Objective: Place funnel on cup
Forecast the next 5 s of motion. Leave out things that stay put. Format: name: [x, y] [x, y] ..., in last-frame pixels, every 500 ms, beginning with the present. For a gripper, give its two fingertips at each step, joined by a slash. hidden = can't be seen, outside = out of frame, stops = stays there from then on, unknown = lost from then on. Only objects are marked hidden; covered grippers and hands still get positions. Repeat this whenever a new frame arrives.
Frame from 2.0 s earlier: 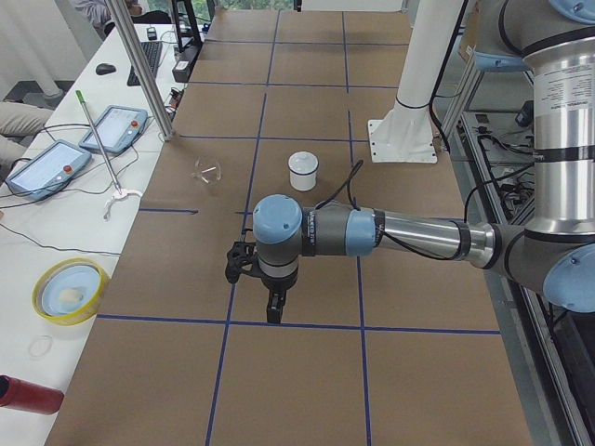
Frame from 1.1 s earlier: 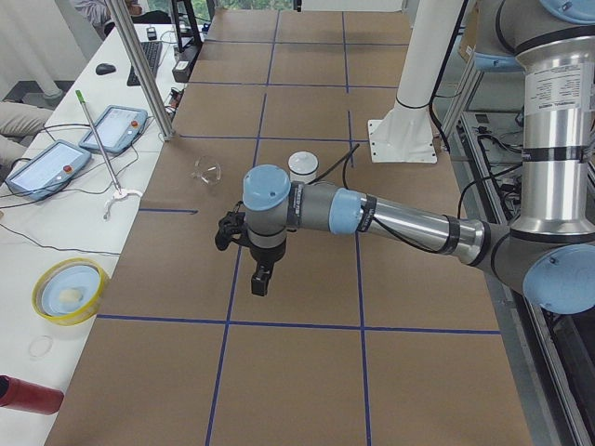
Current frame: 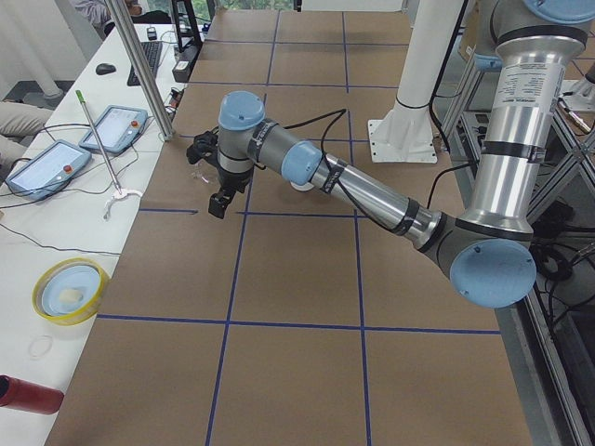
white round lid: hidden hidden [303, 163] [303, 163] [303, 163] [303, 162] [303, 162] [308, 167] [314, 176] [321, 184] [327, 194]
robot's left gripper: [223, 215]/[243, 192] [260, 183]/[271, 161] [293, 160]/[295, 140] [297, 162]/[297, 145] [301, 165]/[301, 150] [303, 162]/[303, 149] [304, 161]/[304, 153] [304, 158]/[304, 151] [310, 150]/[311, 143] [321, 177]/[323, 170] [327, 201]/[329, 193]

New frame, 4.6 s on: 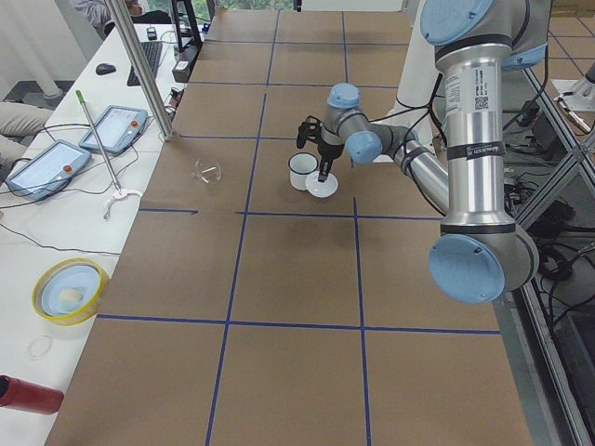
white round lid: [322, 185] [328, 196] [332, 204] stops
robot's left gripper: [321, 182]/[324, 174] [329, 202]/[330, 194] [335, 204]/[335, 196] [335, 204]/[336, 196] [334, 204]/[335, 191] [318, 189]/[318, 167] [286, 159]/[283, 135] [251, 150]/[242, 129] [222, 162]/[211, 143] [212, 170]/[200, 152] [201, 165]/[197, 158]

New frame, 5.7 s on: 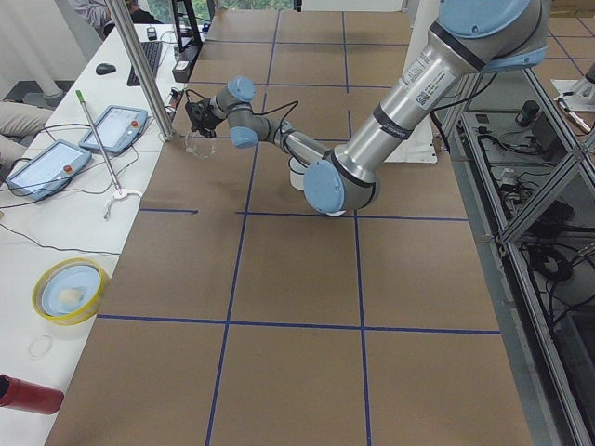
clear glass funnel: [200, 145] [240, 112] [264, 122] [285, 139] [297, 150] [301, 156] stops
robot's left gripper: [195, 133]/[195, 132] [228, 98]/[227, 97] [282, 114]/[282, 113] [295, 134]/[295, 134] [298, 147]/[298, 147] [303, 152]/[303, 151] [302, 154]/[302, 151] [298, 156]/[300, 145] [266, 178]/[277, 162] [252, 258]/[264, 233] [278, 326]/[288, 294]

